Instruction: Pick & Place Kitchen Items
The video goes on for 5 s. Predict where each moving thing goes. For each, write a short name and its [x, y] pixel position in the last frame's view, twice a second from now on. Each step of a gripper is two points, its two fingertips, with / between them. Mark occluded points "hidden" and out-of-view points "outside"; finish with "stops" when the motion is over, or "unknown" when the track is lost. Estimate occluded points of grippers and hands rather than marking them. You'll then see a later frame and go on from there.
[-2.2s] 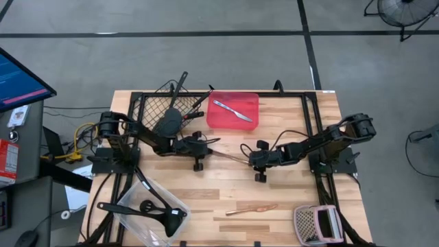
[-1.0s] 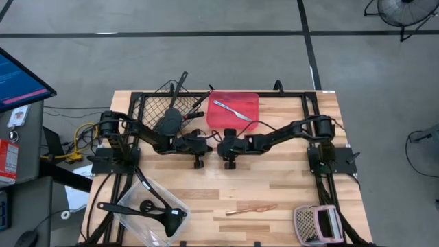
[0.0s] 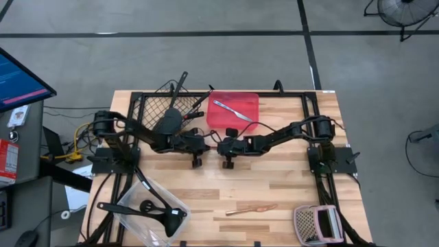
copper table knife 1: [230, 147] [230, 149] [230, 150] [230, 150] [230, 150] [230, 150] [235, 140] [241, 128] [247, 115] [241, 114] [235, 115]
robot's left gripper: [209, 150]/[209, 151] [209, 147]/[209, 152] [208, 146]/[208, 153] [208, 155]/[208, 156] [208, 155]/[208, 155] [208, 155]/[208, 155] [209, 153]/[209, 154] [205, 149]/[205, 154] [182, 150]/[180, 156] [184, 155]/[182, 161] [185, 149]/[183, 155]
robot's right gripper: [221, 149]/[221, 149] [221, 150]/[221, 150] [220, 158]/[220, 158] [218, 159]/[218, 159] [219, 156]/[220, 149] [228, 154]/[229, 148] [231, 152]/[231, 152] [228, 150]/[228, 150] [232, 105]/[232, 105] [237, 102]/[237, 102] [235, 113]/[236, 111]

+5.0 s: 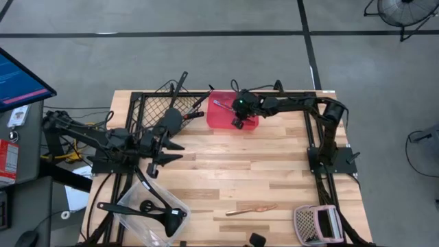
copper table knife 2: [252, 209] [252, 209] [252, 209] [252, 207] [247, 194] [241, 178] [239, 170] [237, 171] stops
robot's left gripper: [185, 150]/[183, 156] [185, 147]/[184, 154] [185, 147]/[184, 154] [185, 147]/[184, 154] [186, 147]/[184, 154] [186, 147]/[184, 153] [196, 155]/[195, 162] [206, 170]/[206, 177] [212, 173]/[211, 182] [214, 168]/[214, 177] [215, 172]/[215, 174]
robot's right gripper: [235, 112]/[236, 111] [237, 119]/[240, 111] [251, 198]/[250, 189] [250, 212]/[249, 202] [250, 196]/[250, 195] [240, 179]/[240, 179] [237, 174]/[237, 174] [237, 175]/[237, 175] stops

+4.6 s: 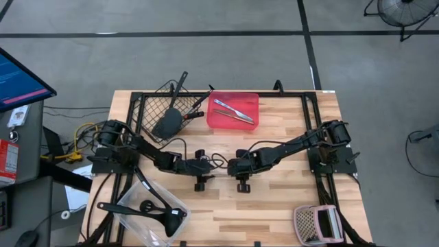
copper table knife 2: [235, 172] [234, 171] [232, 170] [231, 165] [231, 161] [231, 162] [231, 160] [232, 148] [233, 136] [236, 123] [240, 108]
robot's left gripper: [215, 168]/[215, 176] [215, 173]/[215, 173] [214, 174]/[214, 174] [216, 164]/[216, 164] [216, 162]/[216, 162] [216, 162]/[216, 162] [216, 162]/[216, 162] [213, 156]/[214, 162] [197, 150]/[196, 157] [192, 150]/[191, 156] [192, 150]/[191, 155]
robot's right gripper: [234, 176]/[234, 176] [232, 176]/[232, 176] [232, 174]/[232, 170] [245, 170]/[246, 164] [236, 171]/[237, 160] [227, 168]/[228, 159] [229, 165]/[229, 164] [228, 162]/[228, 162] [225, 145]/[225, 145] [228, 111]/[228, 110] [233, 104]/[233, 104]

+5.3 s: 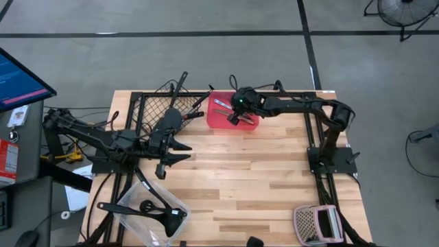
robot's left gripper: [192, 150]/[191, 155] [192, 150]/[191, 155] [192, 150]/[191, 155] [192, 150]/[191, 155] [188, 138]/[188, 143] [172, 131]/[172, 131] [170, 136]/[170, 136] [169, 145]/[169, 145] stops
robot's right gripper: [232, 105]/[232, 105] [231, 106]/[231, 106] [231, 107]/[231, 106] [229, 110]/[231, 106] [229, 100]/[231, 91] [293, 115]/[292, 105] [305, 124]/[303, 116] [288, 135]/[286, 128] [283, 137]/[281, 131] [279, 139]/[278, 134] [276, 139]/[276, 134]

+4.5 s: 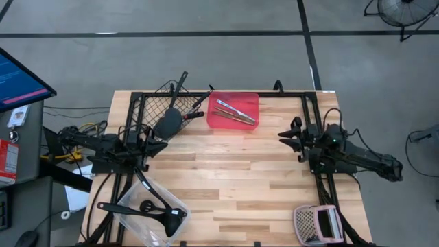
robot's left gripper: [168, 145]/[168, 145] [170, 144]/[170, 144] [173, 147]/[173, 147] [174, 148]/[174, 148] [170, 145]/[170, 145] [168, 138]/[168, 138] [165, 123]/[165, 123] stops

